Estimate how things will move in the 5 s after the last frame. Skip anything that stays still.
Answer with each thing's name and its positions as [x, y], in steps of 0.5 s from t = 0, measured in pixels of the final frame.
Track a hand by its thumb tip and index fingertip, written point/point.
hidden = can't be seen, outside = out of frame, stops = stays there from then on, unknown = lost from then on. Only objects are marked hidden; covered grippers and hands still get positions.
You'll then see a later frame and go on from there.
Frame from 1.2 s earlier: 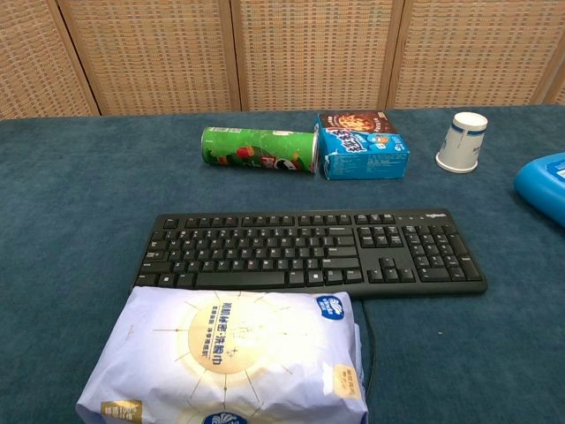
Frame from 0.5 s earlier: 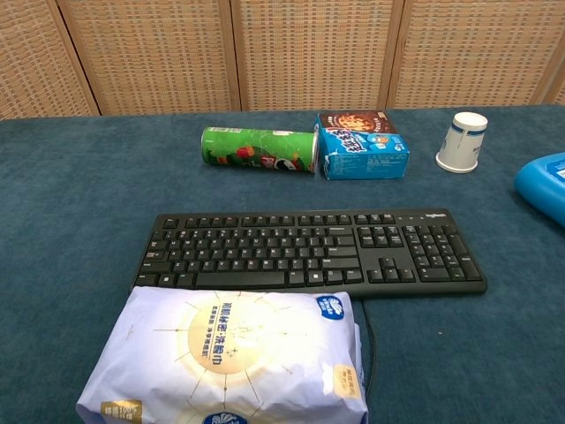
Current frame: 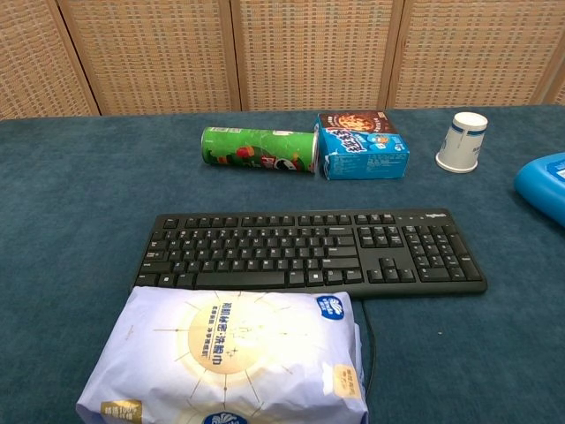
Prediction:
right robot hand: outside outside outside outside [562, 240]/[516, 211] [545, 253]/[466, 227] [530, 256]/[457, 233] [522, 260]/[454, 236] [512, 262]/[449, 240] [504, 266]/[444, 244] [500, 269]/[443, 247]

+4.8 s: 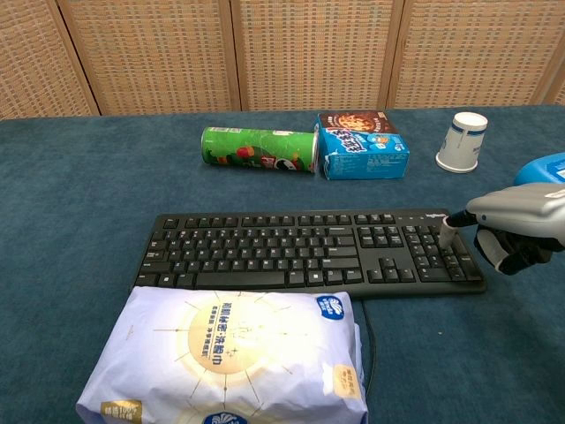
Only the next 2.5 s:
right robot hand: [502, 268]/[443, 246] [497, 271]/[442, 250] [506, 256]/[447, 235] [528, 231]/[463, 201] [563, 141]/[548, 116] outside

